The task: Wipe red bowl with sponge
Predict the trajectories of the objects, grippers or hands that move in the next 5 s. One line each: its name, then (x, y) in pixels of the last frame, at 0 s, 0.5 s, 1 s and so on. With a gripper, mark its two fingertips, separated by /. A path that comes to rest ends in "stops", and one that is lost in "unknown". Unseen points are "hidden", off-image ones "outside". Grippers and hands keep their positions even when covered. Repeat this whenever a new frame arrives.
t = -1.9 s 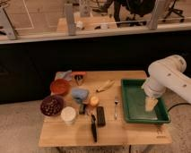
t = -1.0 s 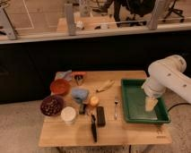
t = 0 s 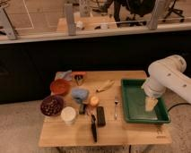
robot's right gripper: (148, 111)/(142, 89) (148, 111)/(142, 89) (147, 111)/(142, 89) (132, 111)/(125, 90) (118, 112)/(110, 91) (118, 112)/(110, 91) (117, 112)/(109, 90) (99, 110)/(90, 89) (95, 110)/(86, 89) (95, 109)/(88, 88) (91, 105)/(86, 86)

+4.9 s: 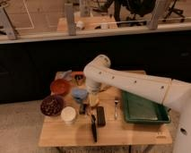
blue sponge: (80, 93) (80, 93) (80, 93) (79, 92) (76, 90) (73, 87) (70, 85) (68, 84) (67, 83) (65, 82) (63, 81)
robot's right gripper: (92, 105)/(87, 87) (85, 101)/(82, 83) (84, 100)/(80, 83) (83, 97)/(80, 88) (81, 92)/(80, 91) (80, 86)/(79, 85) (74, 83)/(74, 82) (73, 85)/(73, 84) (72, 84)/(72, 83) (69, 83)/(68, 82) (68, 81)/(68, 80)

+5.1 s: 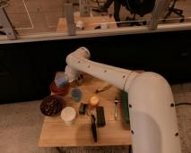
blue sponge: (63, 80) (63, 82) (62, 84) (62, 85) (61, 85) (58, 84) (58, 85) (62, 84) stops
robot's right gripper: (68, 81)/(68, 80) (68, 81)/(67, 80) (68, 81)/(67, 81) (66, 85)/(65, 84) (66, 83)/(65, 82) (62, 81)/(61, 80) (61, 84)/(60, 83) (67, 84)/(66, 84) (68, 81)/(67, 80) (65, 80)/(64, 79) (66, 83)/(65, 83)

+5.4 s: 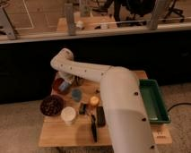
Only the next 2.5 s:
blue sponge: (65, 85) (65, 82) (62, 81) (61, 82) (63, 84) (65, 85)
robot's right gripper: (69, 83)/(68, 83) (70, 80)/(69, 79) (68, 78)/(67, 78) (62, 82)/(61, 81) (64, 84)/(63, 83) (70, 82)/(69, 81)

